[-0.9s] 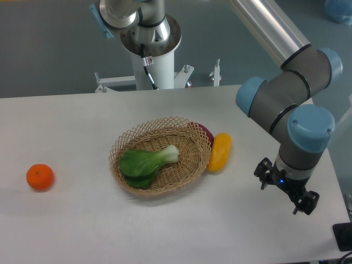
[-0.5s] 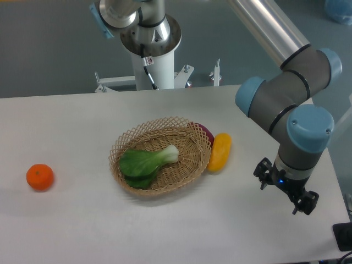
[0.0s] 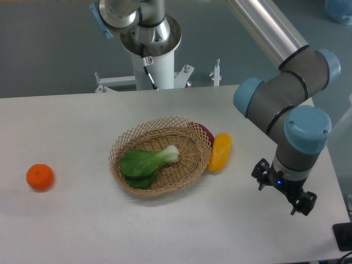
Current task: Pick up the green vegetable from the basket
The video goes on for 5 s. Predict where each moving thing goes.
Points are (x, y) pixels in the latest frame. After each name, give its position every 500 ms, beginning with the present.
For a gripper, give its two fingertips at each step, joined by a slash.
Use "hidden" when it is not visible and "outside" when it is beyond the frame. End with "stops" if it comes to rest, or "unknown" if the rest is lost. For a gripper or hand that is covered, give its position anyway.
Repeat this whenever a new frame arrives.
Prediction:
green bok choy: (146, 165) (146, 165) (146, 165) (146, 165) (146, 165) (146, 165) (146, 165) (147, 166) (153, 167) (174, 174) (214, 190)
gripper: (293, 211)/(264, 188) (275, 206)/(247, 184) (219, 184)/(196, 163) (186, 169)/(168, 147) (175, 164)/(159, 142) (172, 168)/(156, 145) (169, 169)/(154, 146) (165, 167)/(156, 152) (168, 166)/(163, 159) (187, 170)/(181, 163) (229, 184)/(221, 177)

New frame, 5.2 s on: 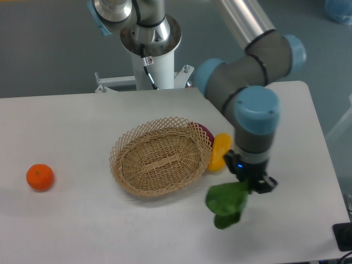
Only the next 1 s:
green bok choy: (234, 199) (251, 208) (268, 218)
gripper: (250, 190)/(242, 184) (283, 207)/(273, 200) (284, 210)/(275, 203)

